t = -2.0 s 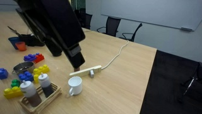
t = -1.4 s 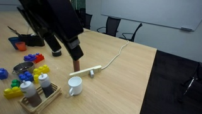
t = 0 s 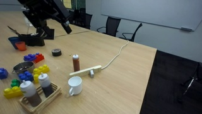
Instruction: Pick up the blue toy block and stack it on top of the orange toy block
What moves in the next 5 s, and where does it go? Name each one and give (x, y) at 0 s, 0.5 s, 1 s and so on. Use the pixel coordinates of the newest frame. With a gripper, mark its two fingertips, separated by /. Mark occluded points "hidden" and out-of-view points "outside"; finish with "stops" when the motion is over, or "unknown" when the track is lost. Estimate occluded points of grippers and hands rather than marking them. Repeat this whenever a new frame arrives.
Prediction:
gripper: (69, 32)/(52, 36) (54, 36)/(37, 39) (53, 37)/(36, 41) (52, 39)/(35, 42) (46, 47)/(28, 49) (46, 48)/(28, 50) (43, 52)/(24, 54) (39, 55)/(20, 57) (39, 55)/(20, 57) (37, 56)/(17, 57) (31, 63)/(14, 63)

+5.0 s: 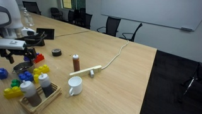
blue toy block: (26, 77) (26, 77) (26, 77) (26, 77) (26, 77) (26, 77) (26, 77) (26, 78) (29, 72) (34, 64) (34, 55)
long yellow toy block: (42, 70) (42, 70) (42, 70) (42, 70) (42, 70) (42, 70) (42, 70) (42, 70) (43, 69) (46, 68) (46, 68)
gripper: (31, 63)/(14, 63) (31, 64)/(13, 63) (28, 71)/(14, 67) (26, 71)/(13, 68) (27, 73)/(16, 69) (25, 77)/(17, 72) (24, 80)/(16, 76) (27, 80)/(19, 76) (27, 78)/(22, 75) (33, 67)/(28, 63) (33, 58)/(28, 54)

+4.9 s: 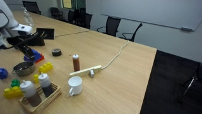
blue toy block: (34, 56) (37, 51) (39, 49) (39, 50) (39, 52) (39, 53) (38, 53) (37, 54) stops
gripper: (33, 59)/(28, 56) (38, 54)/(31, 52) (41, 51)/(34, 50) (41, 52)/(33, 51) (41, 53)/(34, 51) (41, 54)/(35, 53) (39, 54)/(33, 52) (39, 54)/(33, 52) (37, 56)/(31, 54) stops

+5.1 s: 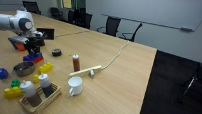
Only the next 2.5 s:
gripper: (37, 57)/(31, 55) (37, 60)/(30, 58) (38, 60)/(30, 57) (39, 59)/(31, 56) (39, 56)/(31, 54) (40, 50)/(32, 48)

